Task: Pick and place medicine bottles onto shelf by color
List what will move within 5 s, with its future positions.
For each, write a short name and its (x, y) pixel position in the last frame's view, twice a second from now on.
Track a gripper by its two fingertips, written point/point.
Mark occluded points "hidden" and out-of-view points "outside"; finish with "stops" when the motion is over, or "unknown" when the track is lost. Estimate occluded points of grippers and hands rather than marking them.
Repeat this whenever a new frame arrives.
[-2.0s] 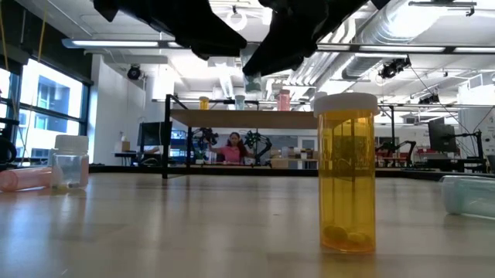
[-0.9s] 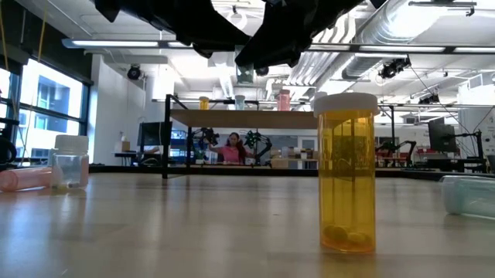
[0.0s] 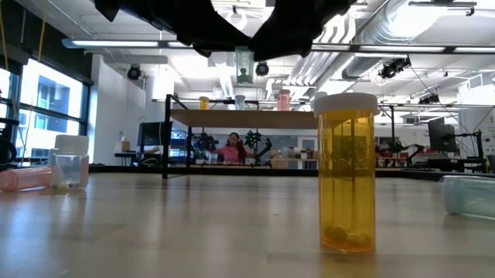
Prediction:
teal pill bottle: (244, 64) (240, 56) (237, 67) (238, 90) (238, 99) stops
robot's left gripper: (251, 48)/(249, 44) (242, 45)/(243, 42) (235, 52)/(238, 50) (240, 86)/(243, 85) (238, 94)/(242, 93) (237, 95)/(241, 94) (237, 93)/(243, 91) (232, 74)/(239, 70) (222, 52)/(225, 45) (229, 59)/(229, 48) (215, 64)/(212, 52)
robot's right gripper: (249, 49)/(253, 59) (279, 18)/(280, 30) (288, 5)/(289, 17) (288, 5)/(289, 17) (290, 8)/(290, 20) (290, 8)/(290, 20) (290, 8)/(290, 20) (295, 15)/(295, 26) (311, 33)/(310, 44) (359, 63)/(351, 75) (407, 82)/(386, 98)

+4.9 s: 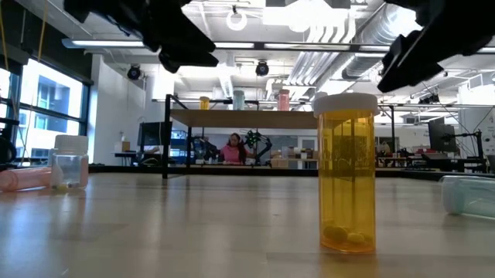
amber pill bottle with white cap: (346, 173) (346, 173) (346, 173) (346, 173) (346, 173) (343, 172) (341, 172) (311, 147) (274, 107) (252, 67) (242, 75)
robot's left gripper: (218, 64)/(216, 52) (209, 55)/(204, 42) (208, 56)/(204, 43) (209, 56)/(203, 43) (209, 56)/(203, 43) (209, 56)/(203, 43) (209, 56)/(204, 44) (208, 57)/(203, 45) (205, 63)/(200, 51) (201, 73)/(195, 64) (202, 85)/(198, 77)
robot's right gripper: (399, 75)/(380, 91) (433, 126)/(395, 136) (437, 153)/(384, 161) (406, 179)/(348, 176) (371, 210)/(327, 198) (355, 188)/(315, 183) (339, 222)/(299, 206) (319, 211)/(302, 205) (237, 99)/(237, 106) (244, 77)/(247, 83) (234, 73)/(236, 77)

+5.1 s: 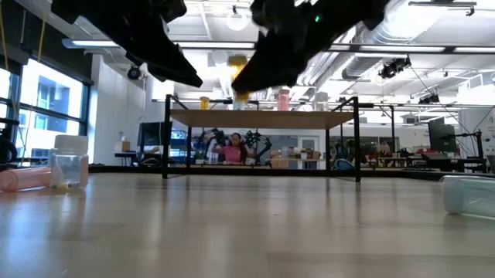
amber pill bottle with white cap: (240, 78) (210, 110) (199, 99) (196, 95) (194, 91) (192, 88) (192, 88) (192, 89) (194, 90) (205, 89) (213, 81)
robot's left gripper: (202, 85)/(197, 77) (205, 81)/(198, 72) (205, 78)/(198, 69) (205, 78)/(198, 69) (206, 79)/(200, 71) (206, 75)/(203, 69) (205, 74)/(202, 69) (206, 75)/(202, 69) (207, 76)/(204, 71) (214, 80)/(213, 77) (218, 67)/(222, 65)
robot's right gripper: (232, 88)/(235, 92) (202, 122)/(205, 125) (191, 109)/(195, 112) (188, 104)/(192, 108) (183, 97)/(188, 102) (182, 94)/(186, 98) (182, 94)/(187, 98) (184, 89)/(192, 97) (218, 74)/(223, 82) (249, 76)/(253, 79) (279, 59)/(284, 58)

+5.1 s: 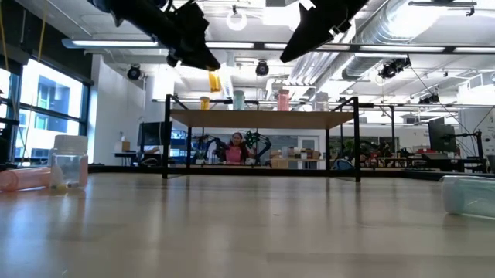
amber pill bottle with white cap: (213, 79) (203, 99) stops
robot's left gripper: (215, 70)/(218, 68) (204, 92)/(208, 91) (203, 93)/(207, 92) (203, 97)/(207, 96) (204, 96)/(209, 95) (204, 86)/(211, 83) (208, 61)/(213, 54) (208, 64)/(207, 52) (192, 62)/(189, 48) (189, 53)/(184, 38) (189, 53)/(184, 38)
robot's right gripper: (282, 61)/(287, 60) (285, 64)/(291, 63) (286, 64)/(292, 64) (287, 66)/(293, 65) (287, 66)/(293, 65) (288, 66)/(293, 65) (294, 71)/(300, 71) (319, 84)/(323, 86) (377, 99)/(379, 106) (444, 164)/(440, 164) (458, 169)/(452, 173)

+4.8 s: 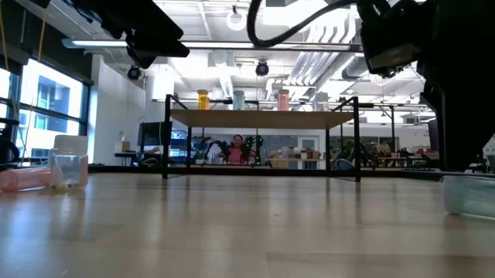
teal pill bottle: (480, 197) (459, 188) (439, 180) (399, 149) (281, 27) hidden hidden hidden hidden hidden hidden
robot's left gripper: (189, 53)/(184, 38) (192, 49)/(186, 35) (198, 43)/(193, 29) (205, 56)/(203, 47) (207, 49)/(201, 37) outside outside outside outside outside outside
robot's right gripper: (450, 173)/(446, 173) (467, 198)/(460, 197) (476, 218)/(470, 214) (328, 140)/(331, 140) outside outside outside outside outside outside outside

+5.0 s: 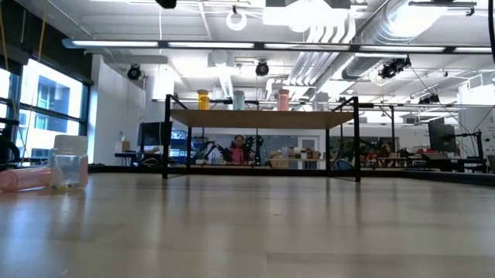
teal pill bottle: hidden hidden (206, 14) (208, 9) (209, 5) (214, 9) (218, 15) hidden hidden hidden (248, 59)
robot's left gripper: outside outside (229, 28)/(224, 18) (226, 22)/(220, 12) (231, 7)/outside (237, 17)/(233, 7) (239, 27)/(236, 15) (226, 18)/(223, 3) (204, 4)/outside stops
robot's right gripper: outside outside outside outside outside outside outside outside outside (247, 34)/(249, 38) (247, 49)/(250, 53)

